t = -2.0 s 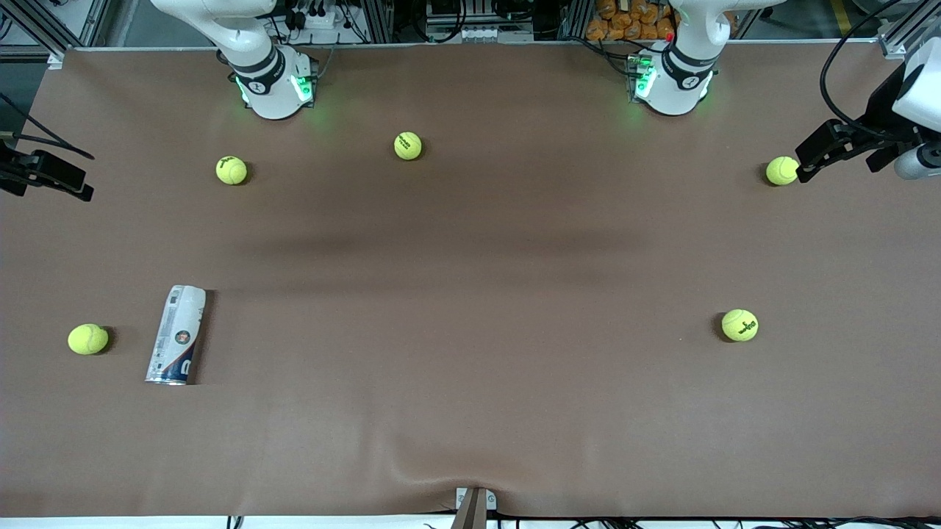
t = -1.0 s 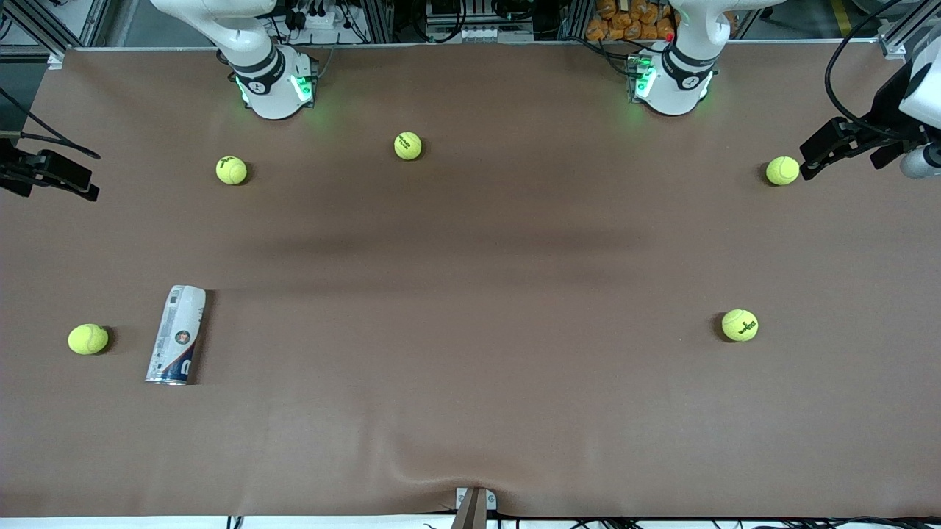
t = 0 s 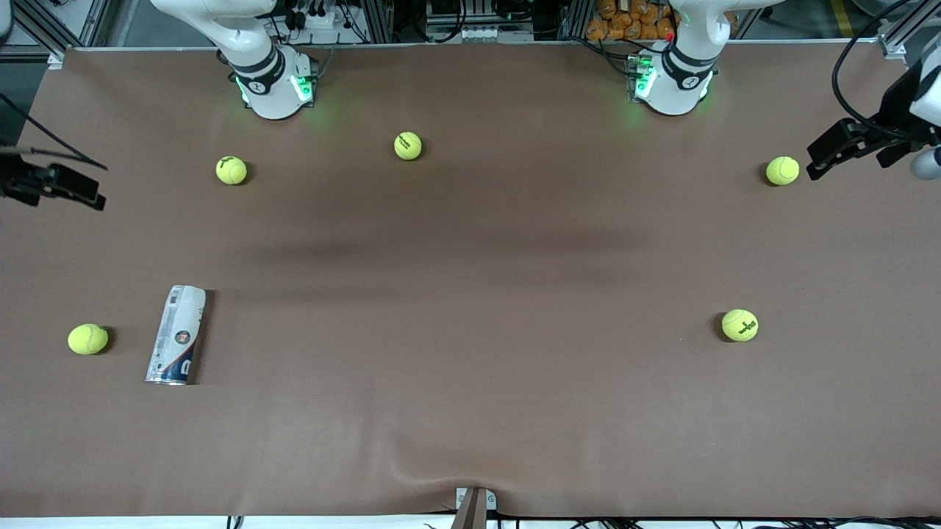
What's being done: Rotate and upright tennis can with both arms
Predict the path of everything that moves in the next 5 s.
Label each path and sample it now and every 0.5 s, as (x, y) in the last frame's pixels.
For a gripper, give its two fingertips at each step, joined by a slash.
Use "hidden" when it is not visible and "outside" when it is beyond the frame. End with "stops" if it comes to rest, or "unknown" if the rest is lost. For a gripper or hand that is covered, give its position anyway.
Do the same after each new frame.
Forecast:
white tennis ball can: (176, 335) (176, 335) (176, 335) (176, 335) (177, 334) (181, 332) (254, 322) (415, 291) (448, 281) (461, 285) (464, 293)
robot's left gripper: (813, 175)/(877, 163) (817, 175)/(880, 163) (811, 176)/(873, 164) (795, 180)/(855, 169) (785, 180)/(844, 171) (746, 199)/(799, 193) (695, 226)/(746, 223) (657, 242)/(700, 239) (631, 249)/(668, 243) (600, 264)/(627, 255) (554, 276)/(573, 260)
robot's right gripper: (41, 202)/(101, 205) (78, 293)/(130, 294) (133, 342)/(176, 338) (146, 348)/(187, 343) (155, 343)/(194, 339) (168, 339)/(200, 334) (239, 337)/(268, 316) (398, 314)/(407, 278) (478, 286)/(468, 257) (474, 298)/(465, 264) (431, 292)/(439, 251)

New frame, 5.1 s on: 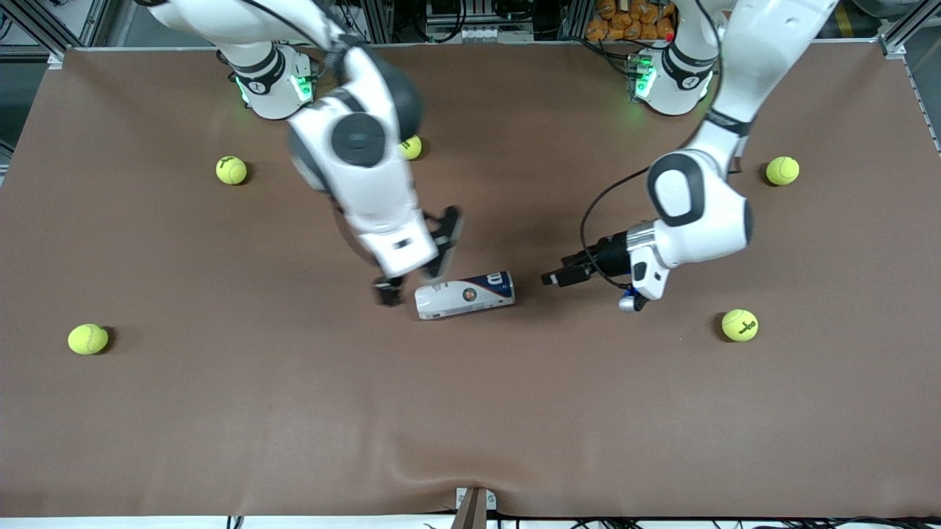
white tennis ball can: (465, 294) (465, 292) (465, 293) (465, 294) (462, 298) (454, 304) (491, 291) (529, 277) (533, 267) (513, 262) (502, 259)
robot's left gripper: (544, 280)/(563, 263) (530, 297)/(539, 284) (518, 300)/(526, 286) (506, 306)/(511, 293) (493, 311)/(495, 304) (490, 319)/(490, 317) (509, 301)/(510, 300) (552, 286)/(553, 285) (539, 276)/(541, 276) (504, 267)/(507, 266) (490, 273)/(513, 262)
robot's right gripper: (402, 298)/(417, 256) (203, 315)/(250, 276) (65, 218)/(131, 202) (31, 172)/(94, 174) (35, 161)/(95, 166) stops

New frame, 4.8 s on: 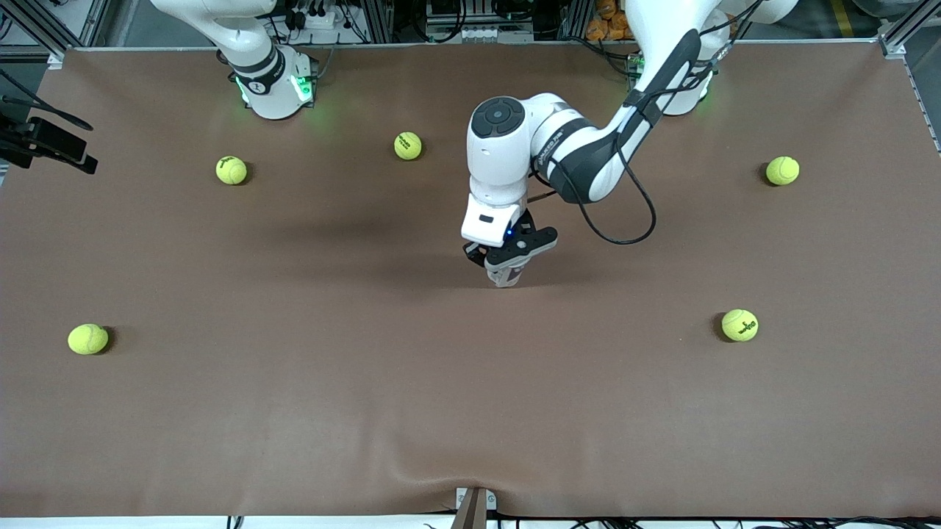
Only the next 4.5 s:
robot's left gripper: (494, 269)/(505, 264) (489, 270)/(529, 250) (524, 256)/(567, 231) (607, 227)/(656, 204) (732, 191)/(793, 180) (787, 182)/(853, 180) (788, 185)/(854, 183) (796, 185)/(864, 183) (813, 180)/(882, 177) (822, 169)/(892, 165)

